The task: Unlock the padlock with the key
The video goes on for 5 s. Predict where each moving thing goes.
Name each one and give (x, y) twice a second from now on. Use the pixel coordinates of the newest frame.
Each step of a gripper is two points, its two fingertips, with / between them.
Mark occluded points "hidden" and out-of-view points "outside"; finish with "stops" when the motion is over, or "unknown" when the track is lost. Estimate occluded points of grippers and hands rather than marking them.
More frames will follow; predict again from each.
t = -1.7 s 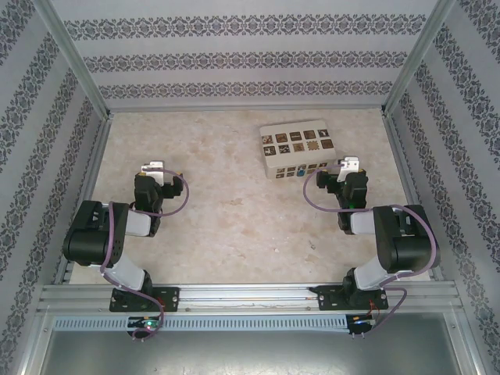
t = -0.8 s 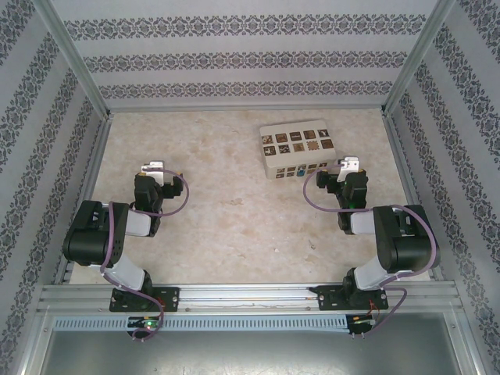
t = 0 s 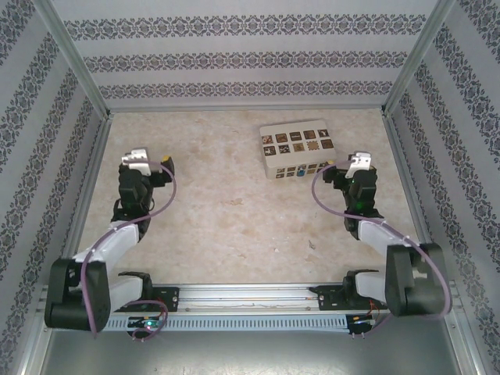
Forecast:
beige box with picture squares: (298, 148) (298, 148) (298, 148) (296, 148) (291, 151) (280, 158) (263, 166) (254, 172) stops
small blue padlock: (301, 172) (301, 172) (301, 172) (300, 172) (293, 175) (278, 182) (257, 191) (246, 196) stops
robot's left gripper: (136, 160)/(165, 158) (162, 168)/(187, 163) (230, 163)/(252, 159) (255, 163)/(275, 158) (261, 161)/(280, 155) (246, 164)/(267, 158) (227, 169)/(248, 161) (216, 170)/(236, 162) (193, 162)/(214, 154) (191, 199)/(210, 191) (195, 203)/(213, 193)
robot's right gripper: (332, 162)/(360, 165) (333, 146)/(355, 155) (323, 139)/(342, 150) (317, 142)/(334, 153) (309, 145)/(327, 155) (294, 163)/(313, 170) (273, 181)/(293, 186) (262, 188)/(282, 193) (282, 191)/(307, 195) (305, 229)/(319, 232) (307, 243)/(317, 244)

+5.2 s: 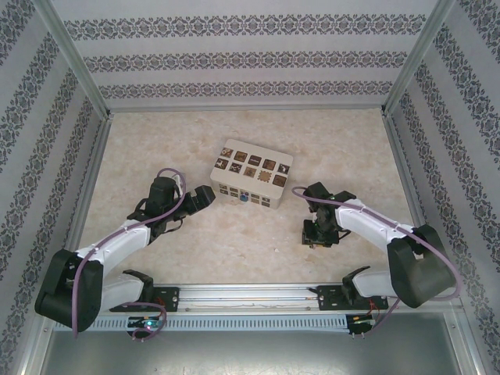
small metal key: (312, 245) hidden hidden (293, 220) (273, 192) (265, 184) (264, 184) (263, 184) (273, 176) (264, 184) (262, 181)
robot's left gripper: (195, 204)/(213, 194) (195, 204)/(213, 194) (194, 201)/(213, 191) (198, 181)/(215, 173) (236, 174)/(248, 171) (254, 180)/(263, 178) (260, 179)/(264, 178) (262, 179)/(263, 179) (258, 171)/(258, 171) (261, 174)/(261, 174) (262, 174)/(262, 174)
robot's right gripper: (308, 243)/(317, 245) (310, 247)/(317, 248) (311, 246)/(311, 246) (296, 223)/(296, 223) (275, 193)/(275, 193) (267, 188)/(267, 188) (266, 188)/(266, 188) (266, 188)/(266, 188) (277, 177)/(281, 180) (268, 187)/(272, 188) (262, 184)/(264, 184)

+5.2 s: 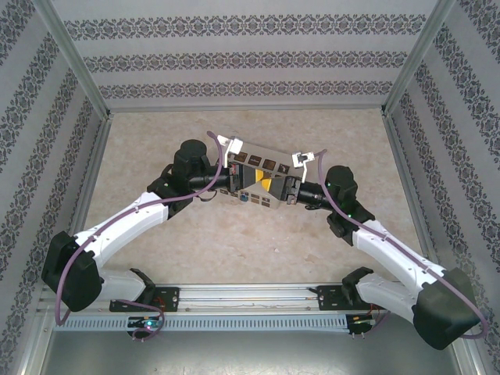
small metal key: (261, 180) (260, 180) (263, 184) (267, 189) (270, 188) stops
robot's left gripper: (262, 174)/(262, 174) (262, 173)/(262, 173) (251, 168)/(254, 169) (219, 176)/(235, 180) (217, 196)/(234, 200) (227, 200)/(243, 202) (236, 199)/(248, 200) (241, 196)/(251, 196) (243, 197)/(252, 197) (245, 196)/(251, 196) (249, 195)/(253, 195)
robot's right gripper: (262, 183)/(263, 182) (262, 183)/(262, 183) (263, 187)/(263, 187) (268, 195)/(268, 195) (272, 192)/(272, 192) stops

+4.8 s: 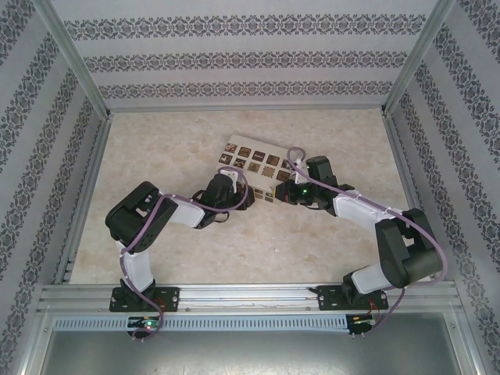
small metal key: (271, 187) (272, 194) (273, 200) (272, 203) (265, 203) (261, 202) (261, 201) stops
robot's right gripper: (274, 193)/(274, 193) (277, 186)/(277, 186) (271, 212)/(271, 212) (270, 214)/(270, 214) (265, 214)/(265, 214) (261, 212)/(261, 212) (260, 209)/(260, 209) (262, 209)/(262, 209) (262, 208)/(262, 208) stops

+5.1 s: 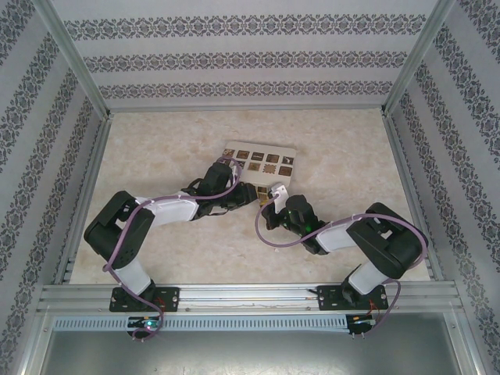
beige box with picture squares: (257, 169) (256, 167) (255, 166) (253, 164) (252, 163) (254, 164) (256, 168) (258, 173) (255, 174) (252, 177) (252, 180)
small metal key: (260, 198) (260, 197) (259, 196) (257, 194) (255, 193) (256, 195) (258, 199) (259, 205) (257, 209) (255, 213) (253, 216)
robot's left gripper: (254, 198)/(258, 196) (252, 197)/(256, 195) (252, 194)/(256, 192) (252, 194)/(256, 192) (251, 192)/(255, 190) (251, 191)/(255, 189) (255, 199)/(261, 196) (250, 204)/(260, 199) (232, 198)/(241, 193) (227, 203)/(235, 197) (231, 205)/(238, 198)
robot's right gripper: (261, 204)/(261, 204) (259, 202)/(259, 202) (259, 199)/(259, 199) (256, 197)/(256, 197) (255, 194)/(255, 194) (255, 194)/(255, 194) (259, 203)/(259, 203) (259, 209)/(259, 209) (258, 213)/(258, 213) (257, 215)/(257, 215) (254, 218)/(254, 218)

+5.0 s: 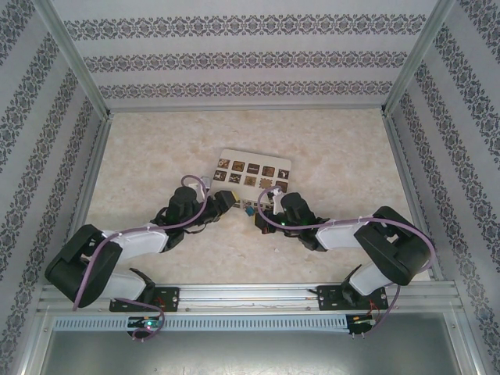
small blue padlock: (249, 210) (247, 209) (246, 207) (245, 206) (245, 205) (245, 203) (244, 202) stops
small metal key: (253, 216) (251, 215) (250, 214) (248, 212) (248, 211) (248, 210) (247, 208) (246, 206) stops
robot's left gripper: (231, 205)/(238, 198) (236, 211)/(242, 204) (237, 211)/(242, 204) (241, 210)/(244, 203) (244, 207)/(245, 202) (244, 204)/(244, 203) (242, 201)/(243, 200) (242, 198)/(242, 197) stops
robot's right gripper: (254, 218)/(254, 218) (251, 216)/(251, 216) (250, 215)/(250, 215) (247, 213)/(247, 213) (246, 212)/(246, 212) (246, 208)/(249, 210) (256, 202)/(263, 201) (253, 216)/(260, 204) (251, 214)/(254, 201) (245, 213)/(247, 202) (243, 210)/(244, 204)

